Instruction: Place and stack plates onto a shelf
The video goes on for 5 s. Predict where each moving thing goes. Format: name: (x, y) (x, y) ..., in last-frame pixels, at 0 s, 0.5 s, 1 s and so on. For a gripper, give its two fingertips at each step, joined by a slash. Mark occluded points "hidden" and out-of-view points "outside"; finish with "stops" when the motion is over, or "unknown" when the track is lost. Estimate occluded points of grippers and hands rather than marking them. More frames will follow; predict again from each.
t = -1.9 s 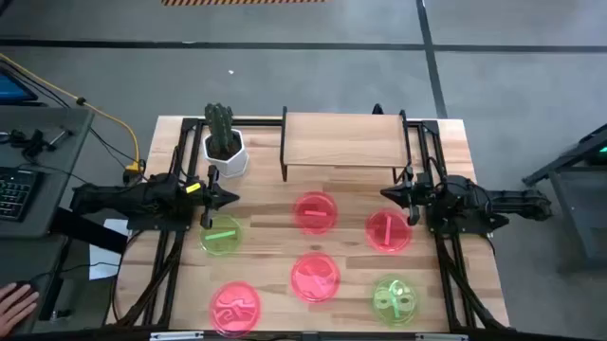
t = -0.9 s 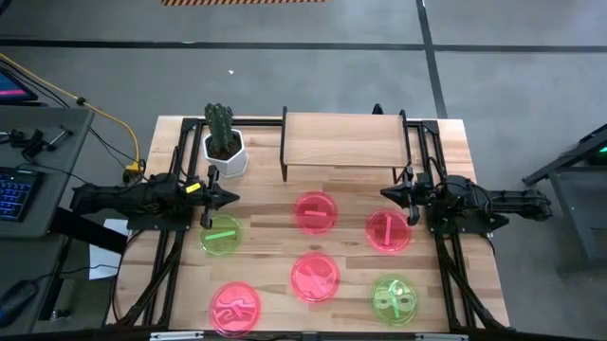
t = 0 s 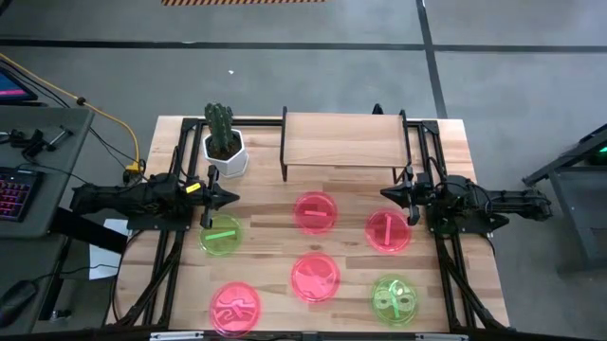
robot's right gripper: (381, 192)/(381, 192) (381, 192)/(381, 192) (381, 192)/(381, 192) (381, 192)/(381, 192) (381, 192)/(381, 192) (381, 192)/(381, 192) (381, 192)/(381, 192) (390, 180)/(390, 180) (370, 205)/(370, 205) (354, 204)/(354, 204) (341, 208)/(341, 208)

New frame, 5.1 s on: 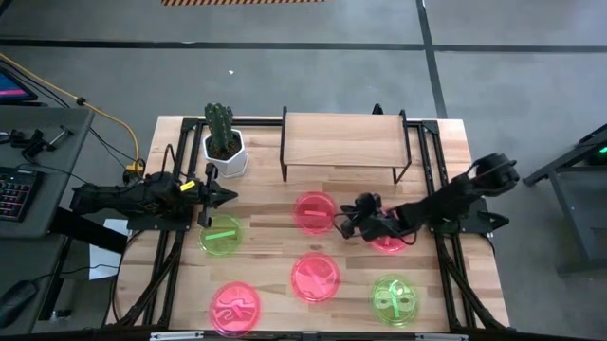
pink plate with tape strip: (315, 213) (315, 213) (315, 213) (315, 218) (317, 231) (321, 223) (332, 191) (352, 168) (372, 146) stops
pink embossed plate: (315, 278) (315, 278) (315, 278) (315, 278) (315, 284) (316, 294) stops
robot's right gripper: (341, 207)/(341, 207) (333, 203)/(340, 199) (329, 210)/(336, 206) (330, 211)/(333, 209) (328, 217)/(328, 217) (328, 210)/(328, 210) (362, 153)/(362, 153) (402, 131)/(402, 131) (401, 130)/(401, 130) (402, 128)/(402, 128) (375, 144)/(378, 142)

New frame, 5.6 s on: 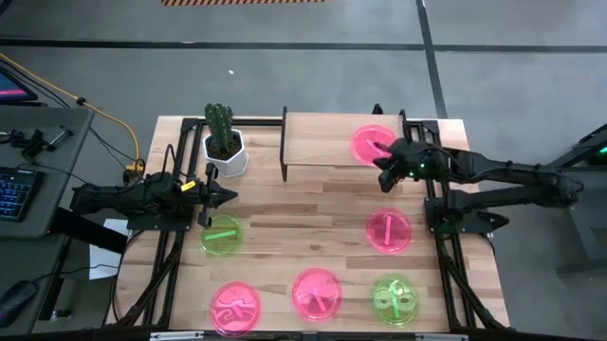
robot's right gripper: (374, 162)/(374, 162) (369, 178)/(369, 178) (373, 173)/(373, 173) (375, 166)/(375, 166) (371, 169)/(371, 169) (349, 192)/(349, 192) (351, 194)/(351, 194) (365, 185)/(365, 185) (373, 186)/(373, 186) (371, 175)/(371, 175) (376, 177)/(376, 177)

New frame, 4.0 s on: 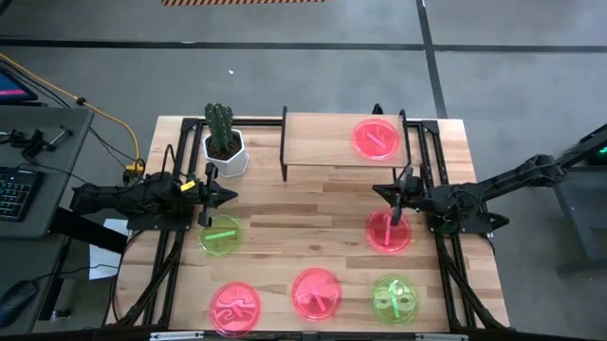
robot's left gripper: (238, 195)/(238, 195) (238, 195)/(238, 195) (238, 195)/(238, 195) (238, 195)/(238, 195) (237, 191)/(237, 191) (247, 190)/(247, 198) (249, 209)/(249, 219) (245, 219)/(249, 225) (252, 222)/(247, 231) (244, 225)/(237, 233) (245, 226)/(238, 233)

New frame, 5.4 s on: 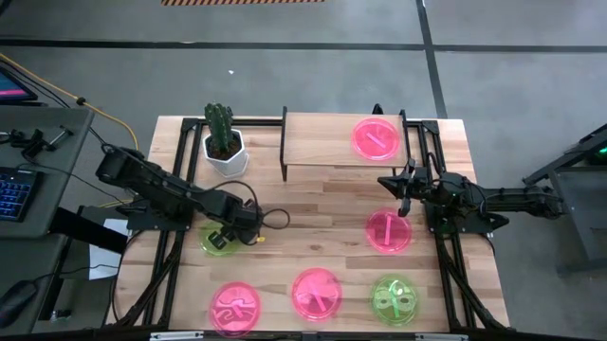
green plate with tape strip: (221, 237) (236, 241) (273, 233) (297, 184) (321, 135) (323, 129) (319, 133) (316, 137) stops
robot's left gripper: (245, 227)/(238, 233) (250, 222)/(250, 222) (265, 209)/(265, 209) (295, 147)/(295, 147) (304, 108)/(304, 108) (298, 114)/(298, 114) (295, 122)/(295, 122) (297, 118)/(299, 121) (297, 116)/(301, 121) (289, 171)/(290, 178) (278, 176)/(277, 184)

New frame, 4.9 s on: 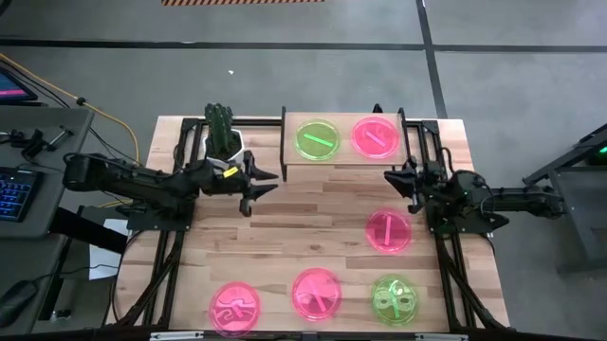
pink plate with tape strip: (388, 231) (388, 231) (388, 231) (388, 231) (387, 229) (382, 228) (366, 241) stops
robot's right gripper: (385, 176)/(384, 174) (375, 227)/(375, 221) (403, 252)/(408, 245) (410, 236)/(418, 233) (403, 227)/(410, 225) (401, 222)/(401, 222) (387, 222)/(387, 222) (387, 220)/(388, 220) (381, 221)/(387, 217) (374, 227)/(379, 223) (372, 227)/(375, 225)

